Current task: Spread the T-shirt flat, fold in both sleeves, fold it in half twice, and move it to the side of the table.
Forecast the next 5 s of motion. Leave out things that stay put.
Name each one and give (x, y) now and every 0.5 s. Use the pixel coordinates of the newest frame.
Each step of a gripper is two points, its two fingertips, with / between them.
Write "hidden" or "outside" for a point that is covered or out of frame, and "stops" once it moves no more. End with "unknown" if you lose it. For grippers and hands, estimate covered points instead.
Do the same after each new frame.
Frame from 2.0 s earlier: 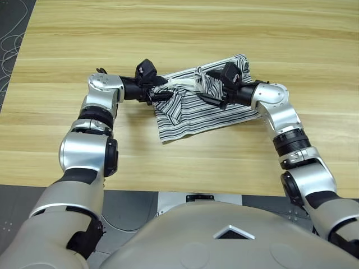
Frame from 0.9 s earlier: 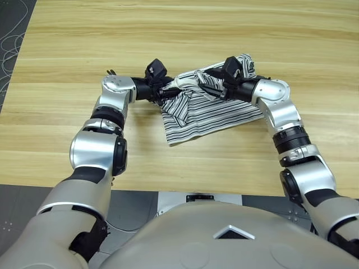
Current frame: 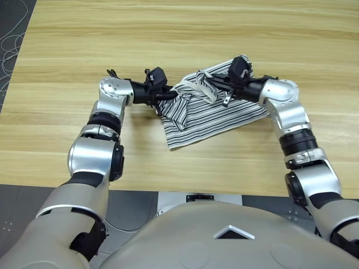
black and white striped T-shirt: (212, 105) (215, 117) (215, 117) (215, 117) (215, 117) (215, 118) (213, 122) (200, 111) (186, 101) (182, 98) (187, 97)
left gripper: (175, 89)/(178, 94) (183, 112)/(184, 118) (183, 105)/(183, 116) (186, 106)/(187, 115) (189, 108)/(192, 114) (182, 118)/(185, 125) (172, 143)/(176, 147) (153, 100)/(155, 105) (134, 58)/(135, 62) (135, 48)/(136, 52) (133, 38)/(136, 48)
right gripper: (210, 75)/(206, 80) (238, 85)/(235, 91) (238, 85)/(234, 89) (236, 85)/(233, 90) (235, 86)/(231, 90) (250, 98)/(246, 102) (263, 117)/(260, 122) (246, 76)/(244, 81) (230, 36)/(228, 40) (218, 31)/(216, 35) (222, 38)/(219, 43)

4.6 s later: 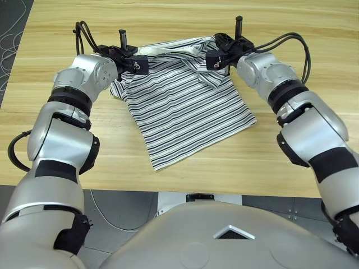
black and white striped T-shirt: (183, 98) (187, 96) (190, 95) (190, 95) (190, 96) (197, 113) (202, 124) (204, 130) (209, 130) stops
left gripper: (138, 50)/(139, 54) (132, 36)/(135, 47) (138, 31)/(144, 51) (162, 42)/(171, 72) (186, 88)/(196, 114) (194, 119)/(195, 146) (198, 124)/(196, 152) (198, 91)/(201, 121) (207, 93)/(209, 123) (205, 107)/(210, 131) (204, 108)/(208, 132)
right gripper: (216, 35)/(214, 39) (223, 39)/(221, 44) (227, 33)/(222, 46) (227, 13)/(216, 43) (227, 70)/(216, 91) (233, 89)/(226, 111) (234, 104)/(231, 126) (229, 112)/(228, 134) (240, 109)/(239, 131) (237, 96)/(234, 120) (224, 89)/(220, 110)

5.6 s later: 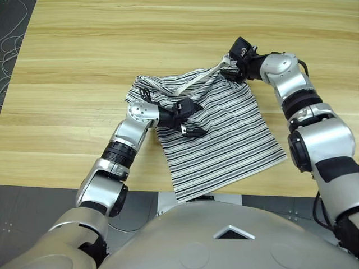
left gripper: (204, 108)/(208, 132) (203, 110)/(208, 134) (205, 111)/(209, 135) (197, 103)/(203, 128) (182, 87)/(192, 110) (173, 81)/(185, 101) (171, 73)/(185, 92) (159, 57)/(176, 72) (166, 64)/(182, 80) (172, 74)/(187, 91) (158, 70)/(176, 84)
right gripper: (228, 55)/(219, 72) (224, 50)/(217, 68) (224, 49)/(216, 71) (226, 46)/(217, 69) (224, 55)/(214, 78) (219, 79)/(210, 99) (219, 82)/(211, 103) (219, 82)/(210, 102) stops

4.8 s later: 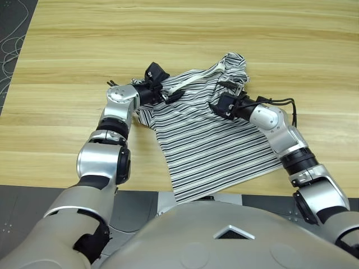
left gripper: (170, 75)/(185, 91) (143, 62)/(164, 75) (138, 55)/(160, 68) (133, 49)/(155, 62) (133, 51)/(155, 66) (140, 61)/(159, 80) (147, 70)/(164, 89) (149, 73)/(165, 92) (139, 74)/(157, 90) (131, 71)/(150, 86) (103, 57)/(128, 67)
right gripper: (217, 83)/(208, 103) (217, 79)/(208, 100) (223, 61)/(211, 83) (228, 43)/(214, 66) (230, 35)/(215, 58) (228, 38)/(214, 61) (233, 44)/(219, 66) (247, 53)/(234, 73) (271, 54)/(258, 73) (284, 59)/(269, 79) (283, 63)/(267, 82)

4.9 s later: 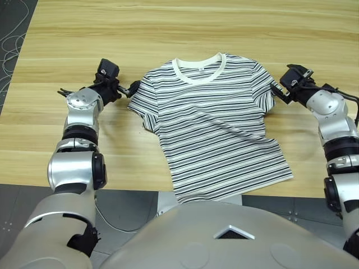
black and white striped T-shirt: (211, 126) (211, 126) (211, 126) (217, 123) (226, 119) (235, 115) stops
left gripper: (118, 69)/(140, 81) (62, 24)/(94, 29) (69, 22)/(101, 28) (70, 24)/(103, 29) (67, 27)/(99, 33) (64, 30)/(96, 36) (128, 28)/(152, 35) (158, 80)/(175, 76) (161, 80)/(178, 74) (164, 78)/(180, 70) (166, 76)/(177, 66)
right gripper: (287, 66)/(270, 84) (273, 57)/(259, 77) (245, 54)/(232, 75) (243, 52)/(230, 72) (257, 50)/(244, 70) (271, 49)/(259, 68) (276, 6)/(257, 21) (320, 0)/(299, 0) (316, 0)/(294, 0) (312, 0)/(291, 0) (310, 0)/(288, 0)

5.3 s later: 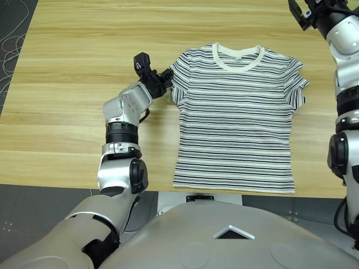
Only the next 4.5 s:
left gripper: (167, 77)/(173, 70) (168, 77)/(171, 75) (167, 69)/(170, 67) (178, 66)/(181, 63) (194, 69)/(197, 67) (209, 66)/(213, 64) (224, 57)/(233, 61) (211, 40)/(226, 46) (110, 0)/(128, 0) (102, 1)/(120, 0)
right gripper: (309, 0)/(288, 0) (309, 0)/(287, 0) (304, 0)/(282, 0) (299, 0)/(278, 2) (296, 0)/(275, 6) (294, 0)/(275, 8) (298, 3)/(278, 11) (303, 15)/(285, 23) (324, 59)/(307, 65) (312, 75)/(296, 78)

